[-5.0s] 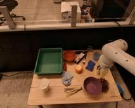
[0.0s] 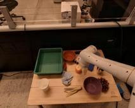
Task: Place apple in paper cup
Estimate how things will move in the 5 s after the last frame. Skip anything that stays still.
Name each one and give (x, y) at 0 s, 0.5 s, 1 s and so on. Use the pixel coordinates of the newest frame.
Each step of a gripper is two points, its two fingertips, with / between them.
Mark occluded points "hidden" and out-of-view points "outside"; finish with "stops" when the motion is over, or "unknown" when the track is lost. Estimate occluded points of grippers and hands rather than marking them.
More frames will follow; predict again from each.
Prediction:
red-yellow apple: (79, 69) (78, 70) (77, 70) (76, 70) (75, 71) (74, 71) (73, 71) (72, 72) (71, 72) (70, 73) (69, 73)
robot's right gripper: (84, 74)/(79, 63) (84, 75)/(79, 64) (84, 76)/(79, 64) (83, 75)/(78, 66) (83, 75)/(78, 67) (81, 72)/(79, 69) (78, 71)/(77, 69) (76, 71)/(75, 69) (73, 71)/(72, 70) (71, 72)/(70, 71) (71, 72)/(69, 71)

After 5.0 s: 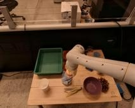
red-yellow apple: (69, 73) (69, 73) (69, 74) (68, 74) (68, 75) (68, 75) (67, 75) (67, 76) (67, 76) stops
robot's right gripper: (71, 72)/(69, 71) (71, 73)/(68, 71) (69, 74)/(67, 72) (68, 74)/(67, 72) (68, 74)/(66, 73) (67, 75)/(66, 74) (67, 76)/(65, 75) (67, 77)/(64, 75) stops

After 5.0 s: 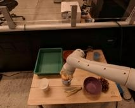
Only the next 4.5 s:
red-yellow apple: (66, 77) (65, 77) (64, 77) (63, 77) (62, 77) (60, 77) (59, 77) (58, 77) (57, 77) (56, 78)
robot's right gripper: (66, 77)/(64, 76) (66, 77)/(64, 76) (65, 77)/(64, 76) (65, 77)/(63, 76) (65, 77)/(63, 76) (65, 77)/(63, 76) (65, 76)/(63, 75) (66, 76)/(63, 75) (63, 76)/(62, 75) (57, 77)/(56, 77)

